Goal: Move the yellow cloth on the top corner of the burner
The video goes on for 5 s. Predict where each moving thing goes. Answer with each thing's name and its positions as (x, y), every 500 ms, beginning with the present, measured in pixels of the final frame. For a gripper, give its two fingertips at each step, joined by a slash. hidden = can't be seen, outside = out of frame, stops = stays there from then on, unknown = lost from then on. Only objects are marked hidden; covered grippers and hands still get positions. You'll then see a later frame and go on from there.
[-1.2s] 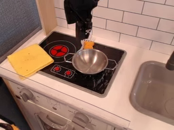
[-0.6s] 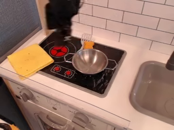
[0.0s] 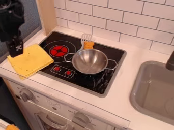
yellow cloth: (30, 61) (30, 61) (30, 61) (35, 56) (44, 49) (53, 42) (58, 40) (61, 39) (64, 39) (67, 40) (67, 40)
black robot gripper: (16, 56)/(4, 41) (24, 56)/(12, 44) (34, 58)/(22, 48) (44, 56)/(33, 46) (54, 49)/(45, 40) (64, 43)/(56, 34) (69, 41)/(62, 32) (72, 38)/(65, 29) (72, 27)/(64, 17) (73, 19)/(63, 7) (72, 18)/(63, 6)

